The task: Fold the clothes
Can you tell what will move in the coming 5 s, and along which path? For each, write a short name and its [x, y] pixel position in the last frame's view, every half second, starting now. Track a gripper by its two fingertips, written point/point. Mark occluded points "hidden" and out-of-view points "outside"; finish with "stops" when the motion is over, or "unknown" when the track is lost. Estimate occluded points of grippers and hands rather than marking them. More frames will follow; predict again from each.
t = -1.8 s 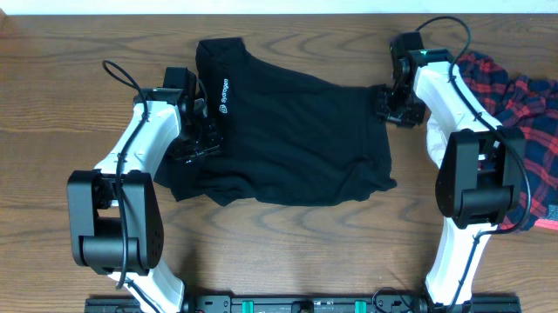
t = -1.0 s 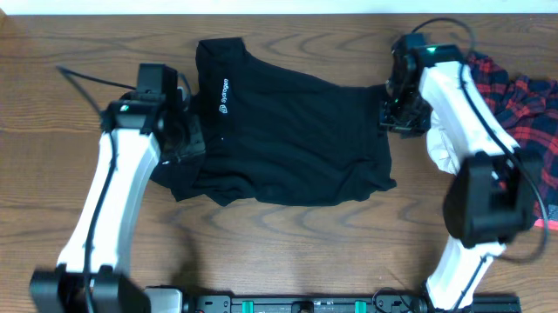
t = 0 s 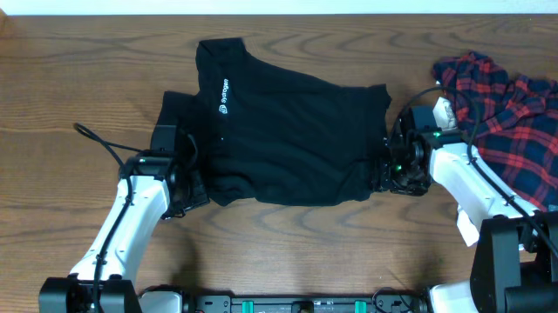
robot's left gripper: [179, 204]/[201, 197] [183, 197]/[204, 191] [186, 194]/[207, 190] [197, 191]/[198, 191] [194, 201]/[195, 200] [190, 189]/[191, 189] [179, 193]/[180, 192] stops
robot's right gripper: [370, 186]/[394, 189] [369, 186]/[393, 190] [369, 187]/[393, 190] [369, 188]/[393, 191] [373, 189]/[394, 191] [376, 188]/[398, 192] [382, 186]/[406, 193] [377, 189]/[401, 197] [376, 185]/[399, 191] [380, 192]/[380, 192] [388, 190]/[388, 190]

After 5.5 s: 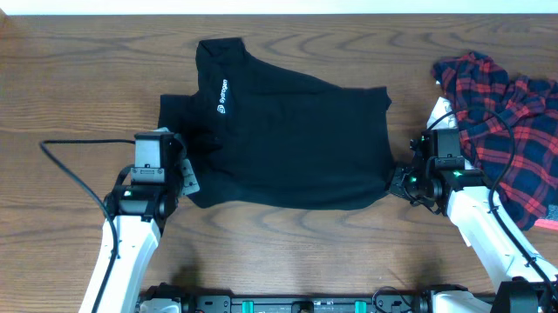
black shirt with white logo: [277, 136] [277, 127] [278, 119] [279, 115] stops
robot's left gripper: [177, 171]/[178, 170] [176, 147]/[177, 147] [180, 130]/[181, 129] [181, 111]/[182, 111] [181, 124]/[200, 119] [164, 127]/[203, 115] [175, 152]/[213, 142] [186, 152]/[221, 143] [189, 149]/[220, 141] [202, 143]/[203, 143] [196, 116]/[197, 116]
robot's right gripper: [392, 183]/[392, 183] [401, 166]/[401, 166] [404, 148]/[404, 148] [407, 138]/[407, 138] [392, 135]/[414, 150] [381, 138]/[413, 156] [360, 164]/[398, 172] [362, 172]/[400, 179] stops

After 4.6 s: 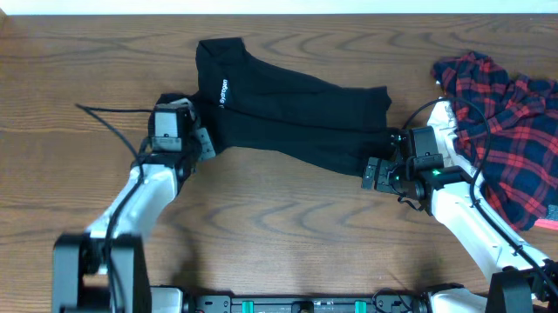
robot's left gripper: [200, 136]/[201, 136] [197, 102]/[197, 101] [208, 98]/[210, 98] [188, 97]/[225, 90] [164, 119]/[202, 106] [155, 119]/[162, 115] [179, 118]/[180, 117] [201, 82]/[202, 81] [197, 110]/[198, 110] [190, 110]/[190, 109] [242, 104]/[243, 104]

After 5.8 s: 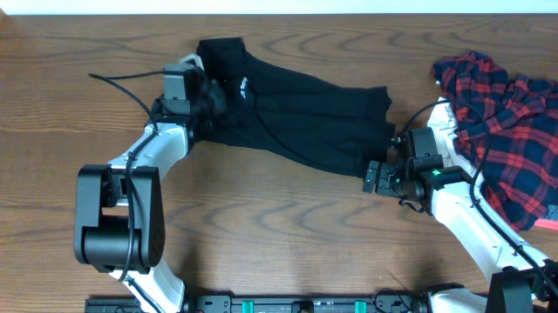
black shirt with white logo: [282, 113] [282, 113] [282, 114] [282, 114] [282, 114] [282, 114] [284, 115] [284, 123] [283, 127] stops
robot's left gripper: [220, 94]/[221, 94] [213, 112]/[214, 112] [202, 101]/[203, 100] [173, 108]/[174, 107] [181, 123]/[184, 122] [185, 130]/[190, 129] [187, 137]/[191, 136] [190, 155]/[192, 154] [187, 162]/[192, 161] [160, 127]/[184, 119] [163, 102]/[189, 94]
robot's right gripper: [366, 178]/[404, 185] [366, 178]/[405, 185] [365, 170]/[403, 177] [368, 154]/[371, 154] [347, 167]/[350, 167] [368, 171]/[372, 171] [396, 167]/[399, 168] [406, 164]/[410, 166] [397, 162]/[413, 166] [402, 130]/[434, 137] [391, 123]/[432, 126]

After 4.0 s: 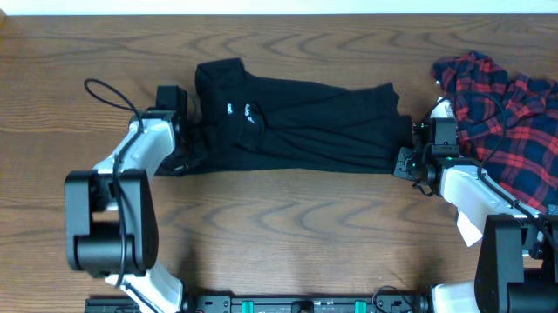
robot's left gripper: [187, 162]/[192, 161] [160, 127]/[184, 119] [163, 102]/[189, 94] [171, 60]/[201, 51] [191, 63]/[218, 55] [195, 62]/[221, 55] [202, 60]/[228, 53] [207, 75]/[233, 68] [182, 61]/[212, 50] [178, 63]/[206, 48] [184, 72]/[202, 50]
robot's right gripper: [397, 162]/[413, 166] [402, 130]/[434, 137] [391, 123]/[432, 126] [376, 83]/[419, 83] [370, 91]/[406, 94] [366, 83]/[401, 89] [364, 80]/[397, 90] [364, 81]/[397, 91] [364, 82]/[397, 92] [359, 80]/[389, 92] [396, 76]/[420, 96]

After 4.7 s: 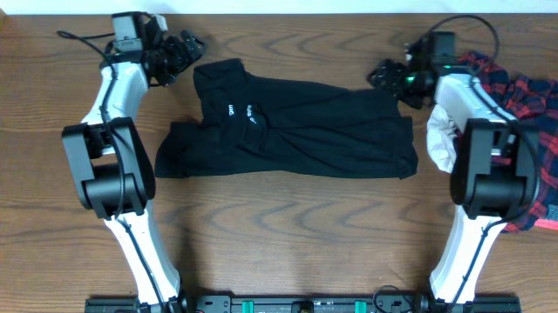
robot's left gripper: [180, 64]/[204, 45] [189, 76]/[205, 53] [191, 81]/[207, 57] [195, 77]/[208, 57] [197, 76]/[209, 59] [197, 76]/[207, 61] [200, 79]/[212, 64] [207, 78]/[211, 74] [209, 78]/[210, 77] [210, 78]/[211, 78] [206, 64]/[207, 64]
robot's right gripper: [372, 77]/[399, 93] [394, 81]/[416, 102] [382, 87]/[404, 109] [373, 92]/[391, 108] [376, 89]/[398, 107] [377, 83]/[399, 101] [374, 86]/[394, 104] [374, 85]/[391, 101] [381, 94]/[385, 98] stops

